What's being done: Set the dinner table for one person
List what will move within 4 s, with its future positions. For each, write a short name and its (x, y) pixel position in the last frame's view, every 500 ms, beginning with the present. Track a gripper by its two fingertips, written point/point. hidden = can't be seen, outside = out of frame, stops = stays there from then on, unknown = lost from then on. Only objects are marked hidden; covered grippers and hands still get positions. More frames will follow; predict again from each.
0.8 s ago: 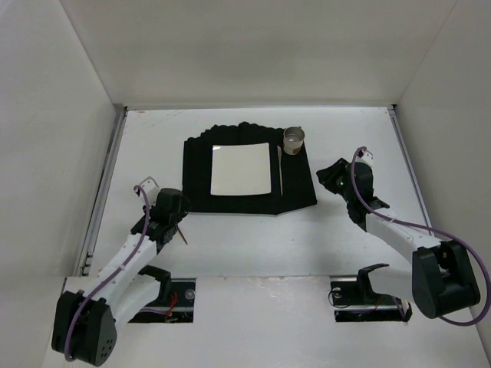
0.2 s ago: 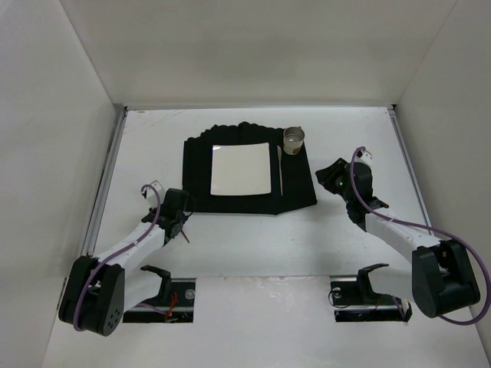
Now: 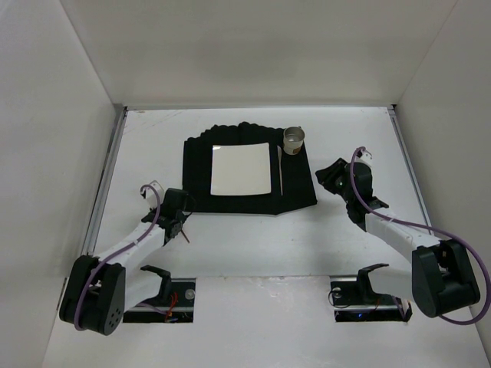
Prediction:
copper fork: (175, 220) (180, 203) (204, 165) (201, 165) (199, 168) (199, 174) stops
left gripper: (173, 222)/(178, 219) (179, 205)/(184, 202) (202, 167)/(207, 166) (199, 166)/(204, 166) (197, 168)/(202, 168) (194, 176)/(204, 175) (189, 188)/(201, 186) (175, 201)/(188, 196) (158, 205)/(169, 197)

